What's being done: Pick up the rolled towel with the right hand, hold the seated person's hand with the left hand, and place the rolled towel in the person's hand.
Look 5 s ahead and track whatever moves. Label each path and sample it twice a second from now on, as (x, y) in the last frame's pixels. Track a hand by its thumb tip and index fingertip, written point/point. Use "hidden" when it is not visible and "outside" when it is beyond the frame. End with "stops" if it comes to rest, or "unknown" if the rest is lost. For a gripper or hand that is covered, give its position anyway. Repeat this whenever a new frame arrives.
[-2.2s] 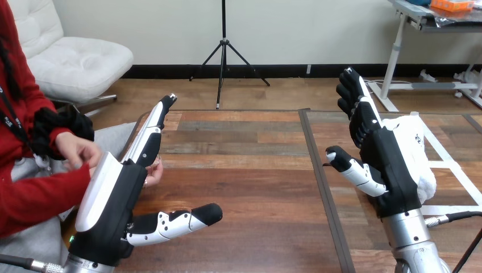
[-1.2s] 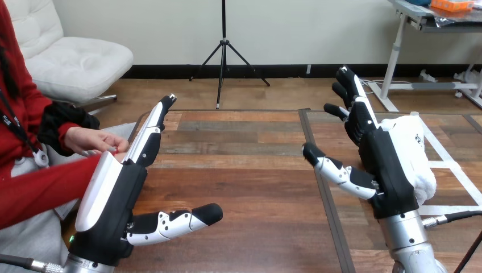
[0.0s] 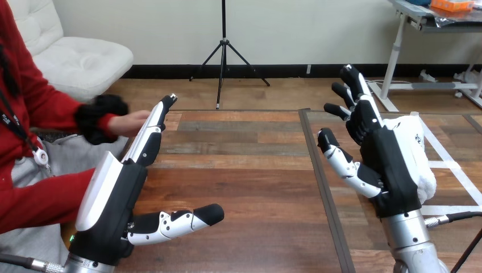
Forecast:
left robot hand: (222, 212)/(175, 96) (223, 212)/(175, 96) (223, 212)/(175, 96) (225, 213)/(175, 96) (227, 214)/(176, 96) (228, 214)/(177, 97) (229, 214)/(179, 98) (231, 215)/(180, 100) (231, 216)/(183, 103) (231, 217)/(186, 105) (232, 218)/(187, 106)
right robot hand: (322, 131)/(346, 66) (317, 148)/(351, 68) (324, 149)/(354, 69) (335, 139)/(369, 62) (347, 127)/(386, 55) (358, 116)/(405, 54) (369, 102)/(424, 52) (375, 88)/(435, 45) (371, 84)/(432, 46) (366, 81)/(428, 46) (360, 92)/(419, 64)
human hand (with ring) on the left: (130, 164)/(137, 172) (161, 157)/(165, 170) (174, 171)/(173, 184) (176, 177)/(174, 189) stops
human hand (with scrunchie) on the right: (153, 118)/(160, 125) (186, 122)/(185, 131) (191, 125)/(189, 134) (190, 127)/(187, 136) stops

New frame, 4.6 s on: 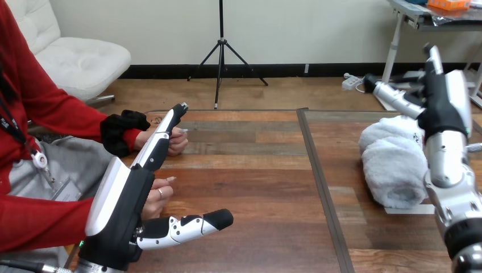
white rolled towel: (396, 162) (397, 163) (398, 164) (400, 165) (401, 165) (403, 166) (403, 166) (400, 166) (395, 166) (392, 164) (385, 168)
right robot hand: (365, 80)/(428, 46) (359, 96)/(417, 69) (353, 111)/(406, 91) (350, 121)/(399, 107) (353, 122)/(397, 112) (355, 122)/(396, 117) (355, 123)/(393, 120) (350, 122)/(387, 119) (340, 125)/(375, 116) (326, 130)/(366, 105) (311, 149)/(343, 117)

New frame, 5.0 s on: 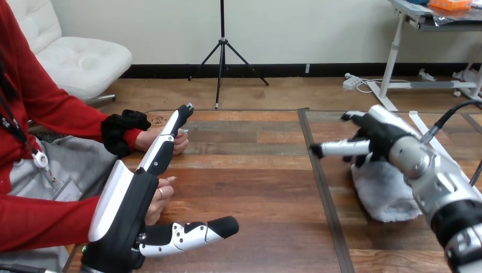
white rolled towel: (385, 168) (379, 170) (370, 175) (362, 180) (368, 183) stops
left robot hand: (237, 224)/(192, 106) (236, 225)/(191, 108) (235, 224)/(191, 108) (235, 223)/(191, 108) (238, 213)/(194, 94) (238, 212)/(195, 92) (238, 211)/(195, 91) (239, 212)/(196, 92) stops
right robot hand: (311, 149)/(343, 117) (299, 169)/(325, 130) (291, 176)/(313, 134) (285, 180)/(304, 133) (298, 148)/(319, 92) (304, 134)/(325, 73) (307, 136)/(328, 78) (314, 131)/(339, 77) (325, 125)/(356, 78) (336, 125)/(375, 86) (347, 134)/(390, 106)

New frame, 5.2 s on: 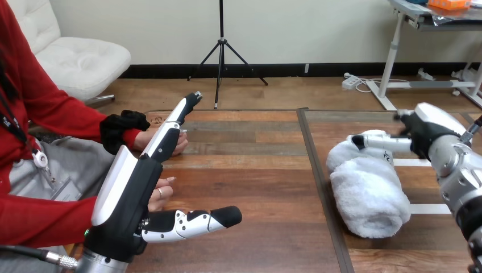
white rolled towel: (368, 183) (368, 183) (367, 185) (366, 186) (363, 187) (361, 188) (360, 188) (360, 187) (358, 183) (352, 182) (342, 178)
left robot hand: (240, 213)/(200, 94) (240, 214)/(200, 94) (242, 216)/(203, 96) (245, 218)/(205, 97) (247, 220)/(207, 100) (247, 222)/(206, 102) (248, 222)/(206, 102) (248, 222)/(205, 100) (247, 222)/(203, 100) (245, 220)/(201, 100) (242, 219)/(200, 99)
right robot hand: (352, 140)/(395, 116) (357, 158)/(404, 147) (348, 166)/(394, 151) (337, 172)/(379, 147) (324, 176)/(363, 146) (318, 179)/(355, 148) (317, 182)/(352, 149) (319, 184)/(350, 148) (322, 178)/(347, 142) (322, 179)/(342, 140) (311, 176)/(335, 136)

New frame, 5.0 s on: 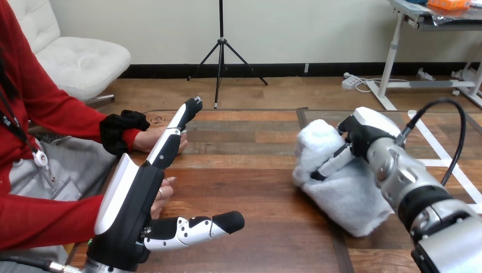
white rolled towel: (342, 178) (335, 173) (329, 158) (321, 147) (318, 143) (314, 143) (307, 148) (301, 154) (296, 161) (290, 168) (292, 165)
left robot hand: (242, 219)/(200, 99) (241, 218)/(198, 99) (240, 217)/(197, 98) (240, 216)/(197, 97) (236, 217)/(191, 98) (227, 217)/(183, 105) (213, 214)/(177, 110) (193, 216)/(163, 115) (172, 220)/(148, 121) (151, 223)/(133, 127) (132, 233)/(121, 141)
right robot hand: (311, 176)/(335, 136) (306, 170)/(330, 131) (303, 154)/(326, 116) (297, 143)/(324, 102) (300, 136)/(326, 97) (298, 137)/(326, 99) (292, 144)/(320, 103) (286, 150)/(315, 109) (281, 155)/(309, 116) (276, 161)/(304, 123) (278, 159)/(307, 121)

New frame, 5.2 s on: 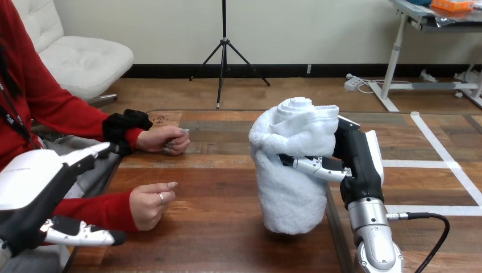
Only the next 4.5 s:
white rolled towel: (293, 164) (291, 161) (288, 158) (286, 150) (285, 141) (283, 133) (286, 130) (288, 127) stops
left robot hand: (124, 238)/(117, 147) (118, 242)/(115, 159) (113, 246)/(113, 170) (110, 246)/(112, 178) (109, 246)/(112, 184) (108, 246)/(112, 190) (110, 243)/(112, 192) (112, 239)/(113, 192) (119, 237)/(118, 190) (124, 236)/(123, 189)
right robot hand: (279, 158)/(308, 120) (278, 156)/(307, 116) (276, 154)/(305, 113) (274, 148)/(306, 106) (273, 143)/(306, 97) (271, 137)/(307, 89) (273, 135)/(311, 85) (276, 133)/(316, 82) stops

